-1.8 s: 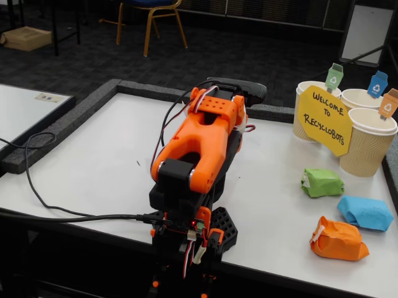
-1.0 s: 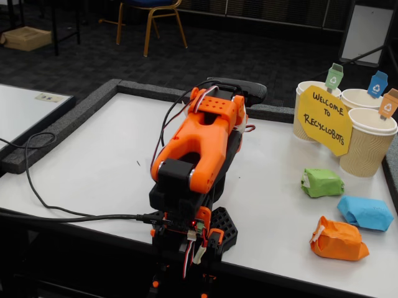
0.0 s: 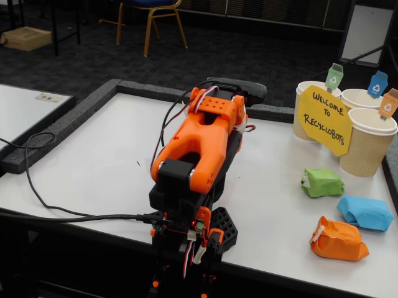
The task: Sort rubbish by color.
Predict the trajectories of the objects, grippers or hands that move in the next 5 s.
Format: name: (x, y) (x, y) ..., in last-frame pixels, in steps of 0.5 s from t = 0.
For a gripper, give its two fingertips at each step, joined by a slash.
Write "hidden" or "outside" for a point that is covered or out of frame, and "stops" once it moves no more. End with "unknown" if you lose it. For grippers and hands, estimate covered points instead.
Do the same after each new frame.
gripper: (230, 161)/(230, 161) (230, 161)/(230, 161) (230, 161)/(230, 161) (230, 161)/(230, 161) (230, 161)/(230, 161) (230, 161)/(231, 160) (235, 146)/(236, 141) (249, 106)/(251, 100) (263, 99)/(265, 92) (279, 105)/(283, 98) (295, 111)/(300, 104)

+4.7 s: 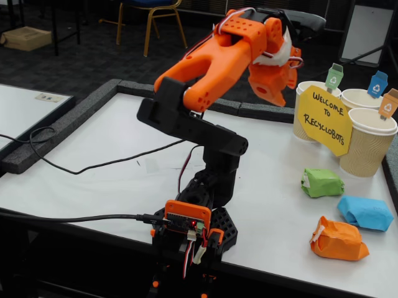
gripper: (285, 107)/(289, 100) (298, 109)/(303, 102) (300, 84)/(305, 77) (291, 62)/(296, 53) (293, 47)/(298, 37) (294, 44)/(299, 34) (304, 65)/(309, 57) (321, 80)/(329, 70) (336, 100)/(349, 89) (330, 114)/(343, 104) (332, 139)/(344, 130)

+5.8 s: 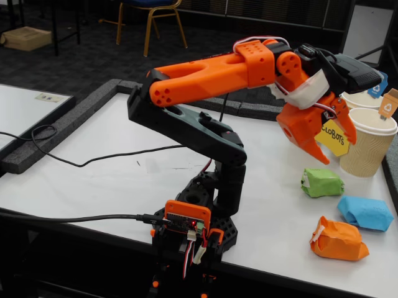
green paper packet: (323, 183) (323, 183) (323, 183) (323, 183) (323, 183) (325, 182) (324, 181) (308, 178) (308, 178) (306, 176) (305, 174)
gripper: (329, 164)/(341, 155) (321, 170)/(332, 162) (317, 172)/(328, 164) (322, 167)/(333, 157) (320, 181)/(329, 172) (312, 195)/(321, 185) (326, 195)/(334, 186) (331, 191)/(331, 191) (327, 193)/(331, 188) (315, 184)/(322, 174) (308, 180)/(314, 168)

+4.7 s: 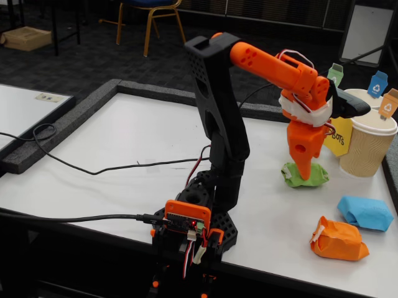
green paper packet: (305, 174) (305, 174) (305, 174) (306, 175) (302, 176) (300, 179) (300, 178) (301, 179) (303, 178) (303, 183) (303, 185)
gripper: (308, 180)/(314, 170) (305, 183)/(311, 170) (309, 182)/(311, 174) (313, 181)/(314, 179) (311, 177)/(311, 176) (311, 161)/(311, 161) (305, 172)/(309, 159) (304, 178)/(309, 163) (306, 177)/(310, 162) (310, 166)/(313, 153) (304, 167)/(307, 155)

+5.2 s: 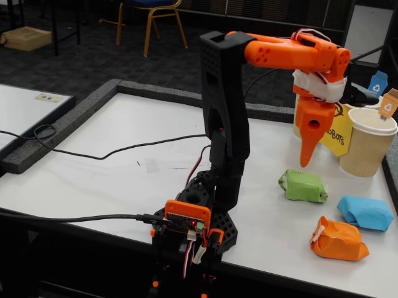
green paper packet: (303, 186) (303, 186) (303, 186) (303, 186) (303, 186) (303, 186) (303, 186) (303, 186) (305, 187) (312, 177) (329, 137)
gripper: (305, 167)/(308, 155) (315, 173)/(317, 159) (322, 166)/(324, 151) (317, 154)/(320, 136) (311, 167)/(316, 149) (308, 179)/(316, 162) (301, 192)/(308, 176) (300, 198)/(306, 185) (308, 198)/(311, 191) (313, 196)/(314, 193) (343, 148)/(344, 144)

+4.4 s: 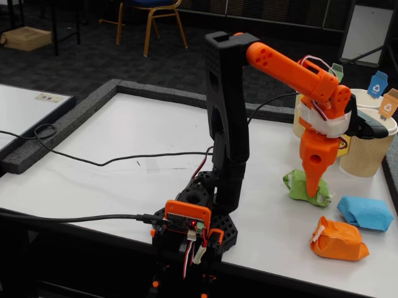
green paper packet: (307, 188) (324, 148) (342, 108) (333, 87) (329, 77) (326, 71) (327, 72) (326, 72) (321, 71) (320, 82) (320, 84)
gripper: (312, 196)/(314, 193) (337, 162)/(338, 158) (351, 116)/(352, 112) (342, 90)/(342, 87) (339, 81)/(338, 78) (335, 73)/(334, 70) (339, 63)/(338, 60) (338, 74)/(337, 71) (331, 74)/(329, 71) (331, 77)/(326, 61) (340, 82)/(340, 82)

